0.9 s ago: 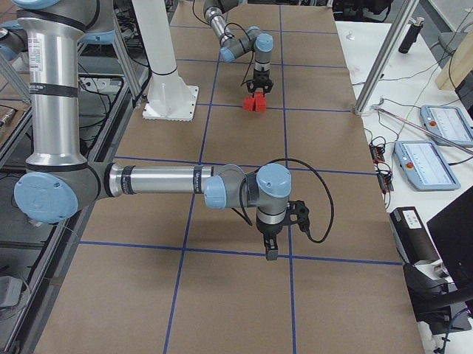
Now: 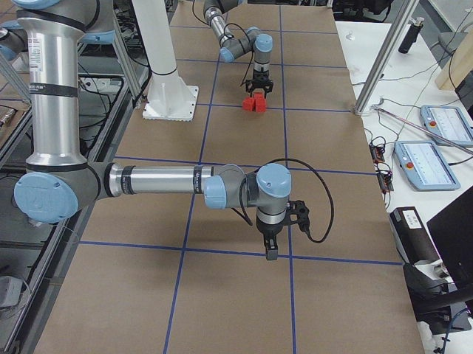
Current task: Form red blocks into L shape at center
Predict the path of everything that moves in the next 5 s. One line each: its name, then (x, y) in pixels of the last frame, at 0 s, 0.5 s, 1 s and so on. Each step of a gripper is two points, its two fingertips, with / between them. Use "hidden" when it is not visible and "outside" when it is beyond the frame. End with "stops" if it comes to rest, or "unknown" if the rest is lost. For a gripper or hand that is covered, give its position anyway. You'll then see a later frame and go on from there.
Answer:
robot's left gripper: (261, 101)/(250, 101) (263, 99)/(248, 99) (267, 89)/(251, 90) (283, 69)/(267, 72) (288, 47)/(277, 54) (274, 29)/(268, 36) (269, 2)/(264, 8) outside stops

